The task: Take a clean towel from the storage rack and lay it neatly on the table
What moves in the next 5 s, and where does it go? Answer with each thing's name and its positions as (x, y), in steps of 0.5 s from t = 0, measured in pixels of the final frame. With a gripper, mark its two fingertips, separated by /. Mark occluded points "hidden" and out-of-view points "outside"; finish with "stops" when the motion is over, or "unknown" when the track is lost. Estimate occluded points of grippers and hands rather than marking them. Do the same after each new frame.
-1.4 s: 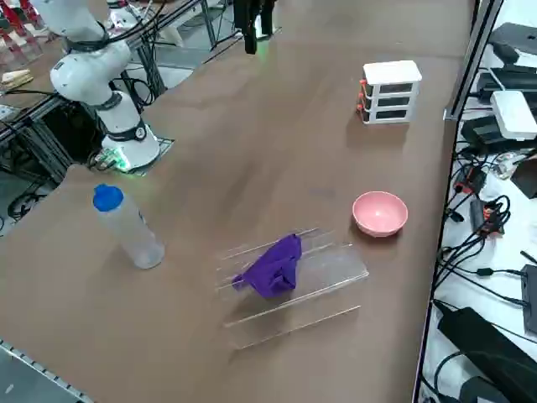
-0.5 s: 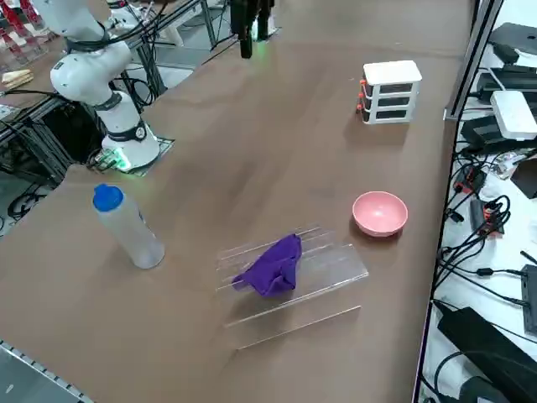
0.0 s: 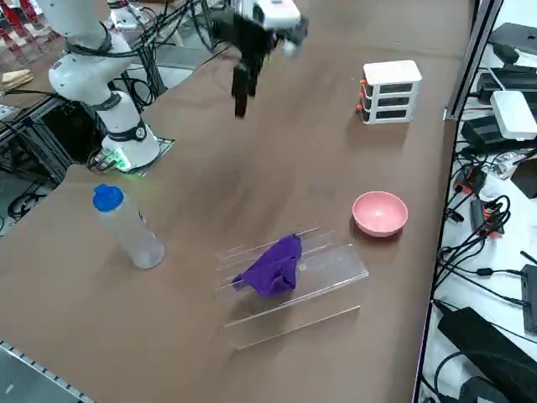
purple towel: (272, 268) (272, 268) (272, 268) (272, 268) (272, 268) (272, 266) (272, 264) (260, 230) (257, 175) (260, 129) (264, 127)
gripper: (240, 119)/(250, 99) (244, 186)/(248, 160) (261, 262)/(259, 226) (282, 291)/(278, 254) (287, 293)/(284, 264) (288, 284)/(287, 276) (290, 270)/(290, 268) (264, 203)/(264, 201) (265, 126)/(266, 125) (260, 95)/(261, 94) (271, 79)/(272, 78)

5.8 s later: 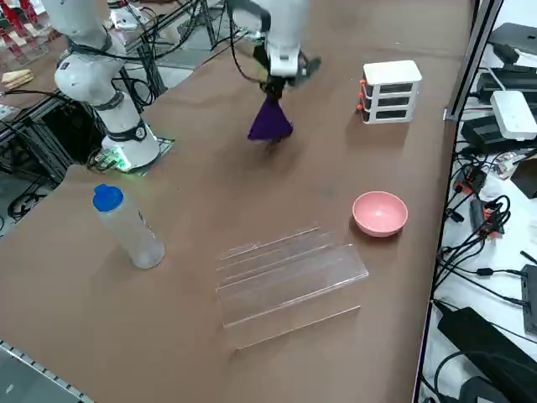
purple towel: (270, 123) (271, 141) (272, 157) (274, 164) (275, 168) stops
gripper: (275, 103)/(276, 102) (278, 148)/(278, 147) (284, 168)/(288, 164) (278, 184)/(297, 167) (283, 175)/(308, 159) (280, 181)/(294, 172) (276, 187)/(288, 178) (277, 188)/(287, 180) (280, 191)/(289, 183) stops

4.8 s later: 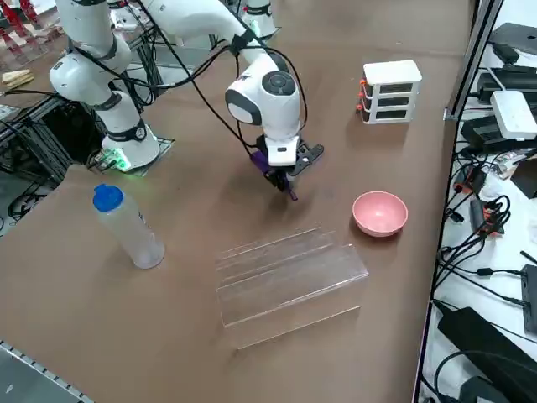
purple towel: (275, 169) (275, 169) (275, 168) (276, 165) (278, 160) (276, 157) (273, 155) stops
gripper: (281, 189)/(290, 182) (283, 187)/(288, 183) (285, 184)/(286, 184) (284, 170)/(284, 169) (269, 138)/(269, 138) (256, 114)/(257, 113) (249, 103)/(250, 102) (250, 108)/(259, 99) (265, 109)/(283, 98) (276, 127)/(284, 123) (292, 129)/(296, 126)

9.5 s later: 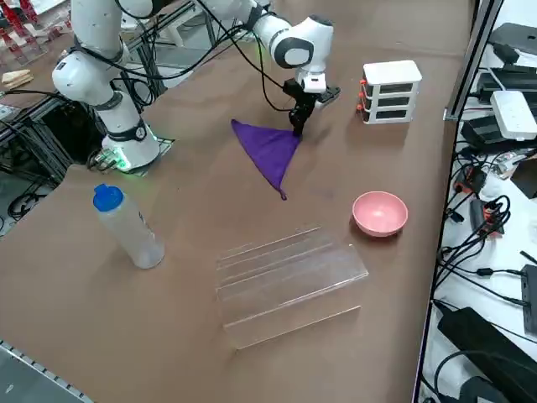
purple towel: (269, 153) (269, 153) (268, 153) (267, 153) (267, 153) (263, 154) (256, 156) (251, 157) stops
gripper: (297, 135)/(297, 135) (295, 135)/(296, 135) (294, 133)/(294, 133) (291, 133)/(291, 133) (270, 140)/(270, 140) (234, 152)/(234, 152) (213, 156)/(213, 156) (203, 158)/(203, 158) (197, 161)/(202, 157) (213, 152)/(228, 141) (251, 119)/(271, 102)

